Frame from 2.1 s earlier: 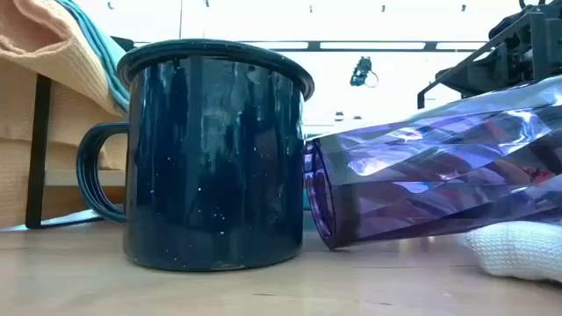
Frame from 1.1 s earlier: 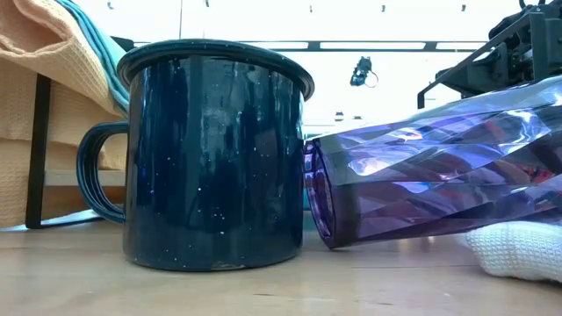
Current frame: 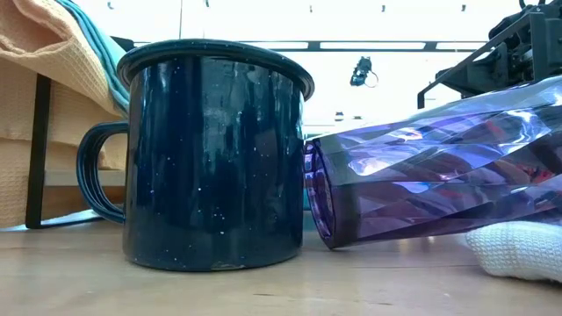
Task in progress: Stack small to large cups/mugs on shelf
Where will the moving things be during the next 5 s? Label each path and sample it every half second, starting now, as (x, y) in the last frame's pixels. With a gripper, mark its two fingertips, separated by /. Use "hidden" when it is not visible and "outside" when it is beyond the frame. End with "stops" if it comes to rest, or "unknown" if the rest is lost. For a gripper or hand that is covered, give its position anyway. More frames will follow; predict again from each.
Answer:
robot's left gripper: (145, 55)/(138, 50) (144, 55)/(138, 50) (144, 55)/(138, 50) (144, 55)/(138, 50) (144, 53)/(138, 48) (141, 7)/(136, 0) outside outside outside outside outside
robot's right gripper: (436, 77)/(434, 79) (436, 77)/(434, 79) (436, 77)/(434, 79) (436, 77)/(434, 79) (436, 77)/(434, 79) (436, 77)/(434, 79) (436, 77)/(434, 79) (436, 77)/(434, 79) (445, 21)/(442, 24) outside outside

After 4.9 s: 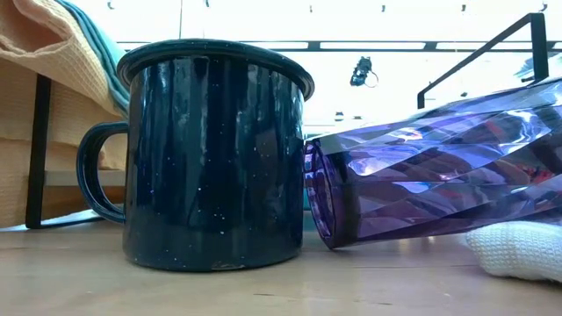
robot's left gripper: outside outside outside outside outside (233, 49)/(234, 48) (257, 66)/(258, 65) (261, 77)/(262, 76) (268, 94)/(270, 93) (280, 88)/(281, 87) (273, 93)/(275, 91)

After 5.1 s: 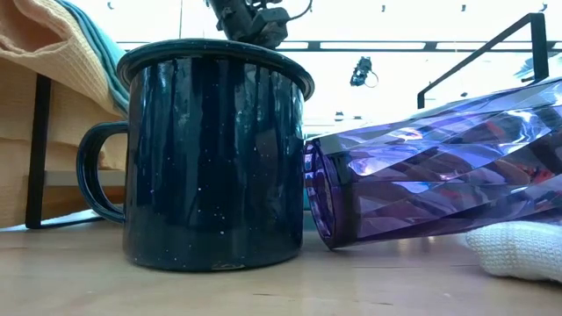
robot's left gripper: (270, 95)/(275, 91) (244, 129)/(258, 124) (247, 143)/(259, 139) (260, 128)/(272, 124) (256, 127)/(266, 123) (255, 134)/(264, 132) (259, 137)/(266, 135) (260, 136)/(265, 135) (257, 152)/(262, 151) (258, 151)/(258, 151) (263, 74)/(263, 74)

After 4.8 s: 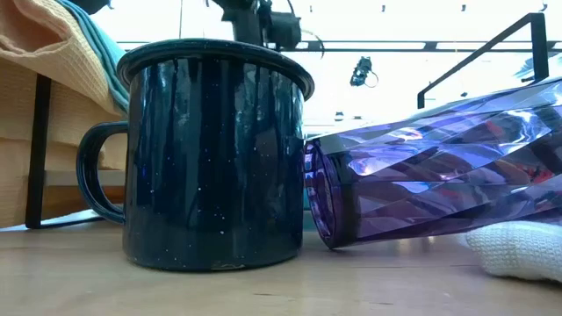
gray cup: hidden hidden (246, 26) (237, 43) (228, 60) hidden hidden hidden hidden hidden hidden
robot's left gripper: (261, 115)/(261, 115) (257, 44)/(257, 44) (255, 22)/(255, 22) (222, 65)/(222, 65) (235, 80)/(236, 80) (234, 81)/(235, 81) (220, 107)/(220, 107) (221, 94)/(221, 94) (202, 107)/(203, 107) (211, 104)/(211, 104) (210, 104)/(215, 104)

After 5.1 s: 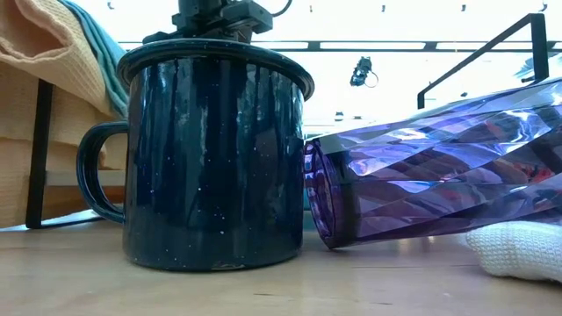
robot's left gripper: (209, 105)/(215, 104) (201, 102)/(213, 101) (200, 86)/(217, 82) (204, 79)/(222, 73) (256, 40)/(272, 26) (269, 41)/(280, 29) (275, 33)/(279, 23) (277, 32)/(279, 24) (277, 32)/(279, 24) (277, 33)/(280, 24) (281, 66)/(287, 57)

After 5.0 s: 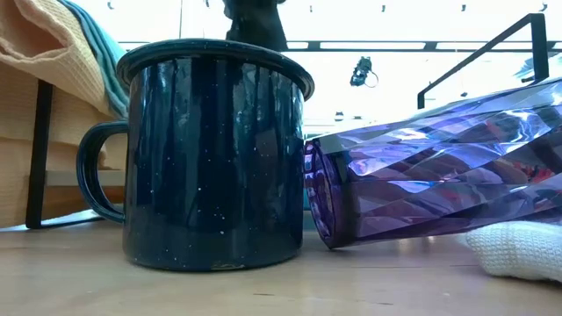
robot's left gripper: (281, 66)/(287, 57) (256, 105)/(261, 100) (256, 110)/(262, 105) (255, 132)/(265, 124) (258, 145)/(268, 138) (257, 152)/(265, 147) (256, 163)/(256, 163) (250, 148)/(250, 148) (272, 87)/(273, 87) (270, 94)/(270, 94) (276, 105)/(276, 105)

